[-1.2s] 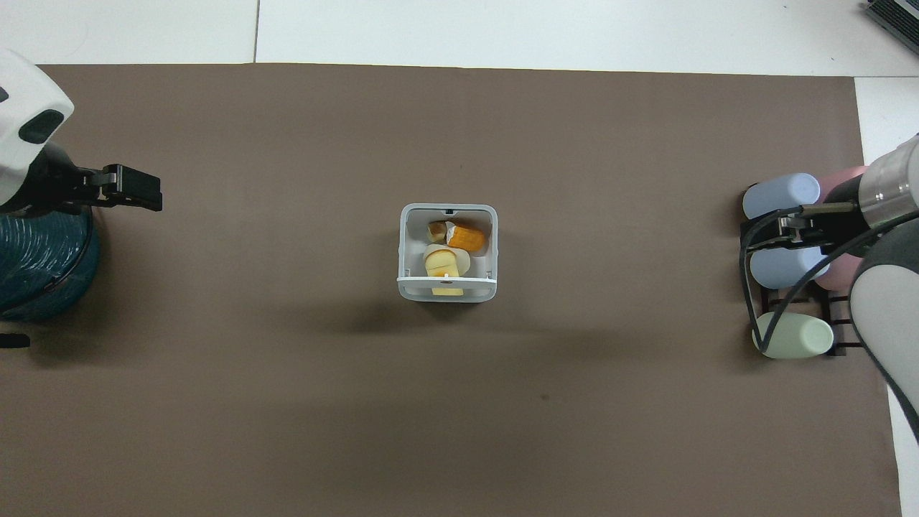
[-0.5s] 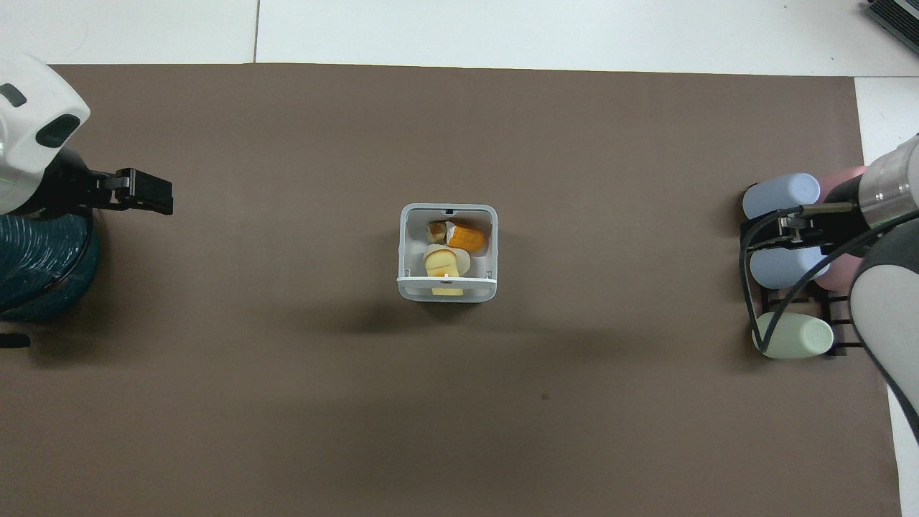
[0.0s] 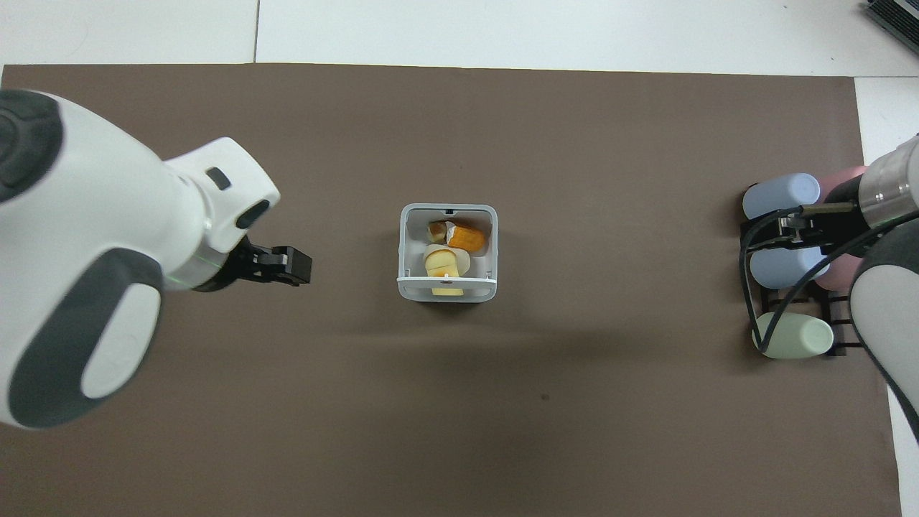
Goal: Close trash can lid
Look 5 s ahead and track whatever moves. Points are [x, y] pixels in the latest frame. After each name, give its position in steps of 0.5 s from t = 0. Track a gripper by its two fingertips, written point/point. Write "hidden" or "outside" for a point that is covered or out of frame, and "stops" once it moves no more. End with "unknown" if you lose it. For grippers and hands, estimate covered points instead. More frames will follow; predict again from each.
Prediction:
white trash can lid: [448, 281] [448, 281] [448, 281] [448, 280] [448, 269] [448, 257] stops
robot's left gripper: [293, 274]/[219, 270] [361, 344]/[345, 344] [424, 327]/[416, 327] [441, 297]/[435, 298] [450, 253]/[444, 254] [432, 222]/[426, 223] [441, 215]/[435, 217] [443, 213]/[438, 214] [447, 207]/[442, 208] [436, 199]/[431, 201] [372, 190]/[362, 193]

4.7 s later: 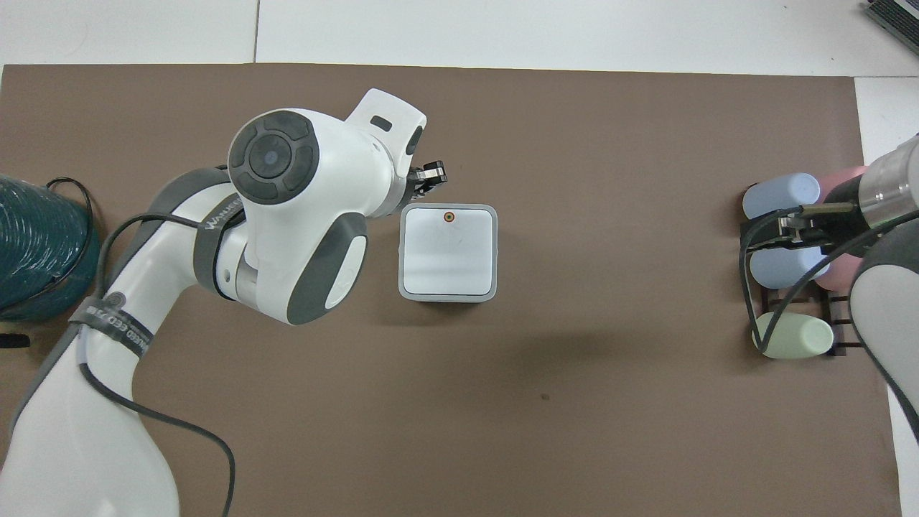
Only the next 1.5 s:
robot's left gripper: [417, 186]/[410, 188] [290, 195]/[279, 198] [158, 221]/[123, 223] [166, 207]/[84, 209]

